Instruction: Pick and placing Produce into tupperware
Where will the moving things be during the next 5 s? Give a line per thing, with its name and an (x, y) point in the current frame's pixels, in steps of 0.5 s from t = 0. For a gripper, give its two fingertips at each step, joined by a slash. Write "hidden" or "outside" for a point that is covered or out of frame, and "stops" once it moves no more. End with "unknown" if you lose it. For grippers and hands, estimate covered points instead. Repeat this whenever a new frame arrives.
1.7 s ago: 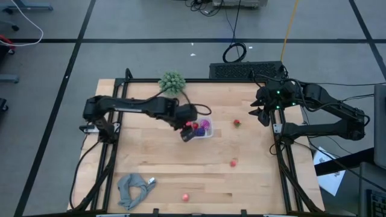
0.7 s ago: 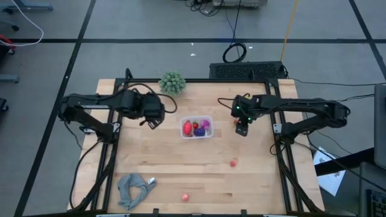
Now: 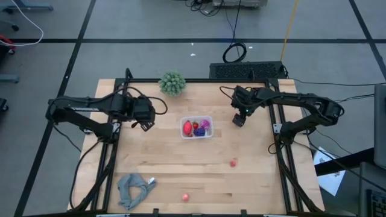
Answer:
robot's right gripper: (236, 119)/(239, 114) (236, 121)/(240, 115) (233, 124)/(237, 118) (233, 129)/(237, 124) (233, 127)/(235, 123) (226, 124)/(227, 120) (210, 123)/(211, 119) (207, 128)/(208, 123) (205, 132)/(205, 127) stops

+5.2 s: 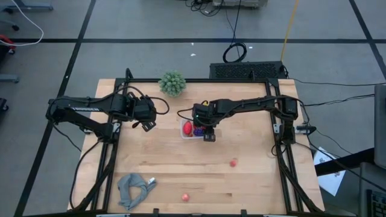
small pink peach: (233, 163) (233, 163) (233, 163) (233, 163) (233, 163) (233, 163) (233, 162) (232, 162) (232, 161) (227, 156) (219, 149)
robot's left gripper: (144, 106)/(150, 114) (144, 106)/(151, 115) (155, 118)/(160, 127) (154, 123)/(159, 133) stops
robot's right gripper: (204, 132)/(204, 126) (198, 124)/(197, 118) (229, 146)/(228, 139) (238, 169)/(237, 163) (236, 163)/(236, 158) (235, 166)/(235, 160) (234, 164)/(234, 158) (231, 164)/(230, 159) (231, 163)/(231, 158) (232, 161)/(232, 158) (214, 148)/(213, 144)

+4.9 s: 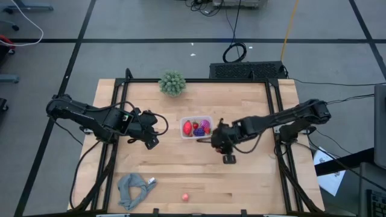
small pink peach: (219, 149) hidden hidden hidden hidden hidden (192, 132) stops
robot's left gripper: (153, 123)/(159, 132) (148, 119)/(154, 128) (148, 117)/(154, 126) (148, 117)/(154, 126) (148, 117)/(154, 126) (148, 117)/(154, 126) (148, 117)/(154, 126) (152, 121)/(157, 131) (178, 164)/(179, 175) (183, 181)/(184, 193) (185, 184)/(186, 195)
robot's right gripper: (219, 152)/(218, 148) (201, 134)/(200, 130) (200, 129)/(199, 126) (200, 130)/(199, 126) (198, 130)/(198, 127) (198, 131)/(198, 126) (199, 132)/(197, 125) (204, 133)/(203, 125) (216, 138)/(214, 129) stops

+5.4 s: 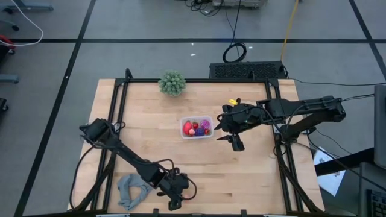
robot's left gripper: (185, 189)/(185, 200) (185, 193)/(185, 204) (186, 191)/(186, 202) (186, 193)/(186, 198) (179, 177)/(180, 181) (179, 137)/(181, 142) (185, 122)/(187, 125) (189, 124)/(190, 128) stops
robot's right gripper: (218, 139)/(216, 130) (218, 139)/(216, 130) (218, 139)/(216, 130) (218, 139)/(216, 130) (218, 139)/(216, 130) (218, 135)/(216, 126) (220, 121)/(219, 112) (221, 108)/(222, 100) stops

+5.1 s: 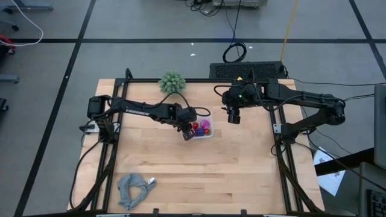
robot's left gripper: (189, 122)/(191, 126) (189, 122)/(192, 129) (187, 115)/(191, 124) (156, 94)/(160, 104) (137, 97)/(139, 107) (133, 103)/(134, 113) (145, 118)/(145, 128) (141, 115)/(140, 125) (147, 122)/(147, 131) (150, 124)/(149, 134) (150, 121)/(150, 131)
robot's right gripper: (222, 107)/(223, 99) (222, 107)/(223, 99) (222, 107)/(223, 99) (221, 100)/(222, 92) (247, 89)/(250, 80) (266, 104)/(267, 95) (253, 112)/(254, 104) (273, 115)/(273, 108) (267, 121)/(266, 113) (256, 124)/(255, 116) (248, 123)/(248, 116)

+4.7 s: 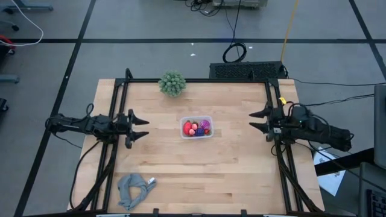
robot's left gripper: (150, 124)/(150, 133) (151, 121)/(151, 130) (152, 117)/(153, 126) (154, 120)/(154, 128) (156, 120)/(157, 129) (154, 114)/(155, 123) (149, 114)/(149, 125) (150, 117)/(151, 128) (153, 121)/(153, 130) stops
robot's right gripper: (251, 123)/(251, 115) (245, 124)/(245, 117) (243, 120)/(244, 113) (244, 123)/(244, 116) (244, 124)/(244, 117) (244, 124)/(244, 117) (244, 124)/(244, 117) (244, 126)/(243, 119) (243, 125)/(242, 118) (242, 131)/(241, 124) (244, 135)/(242, 127)

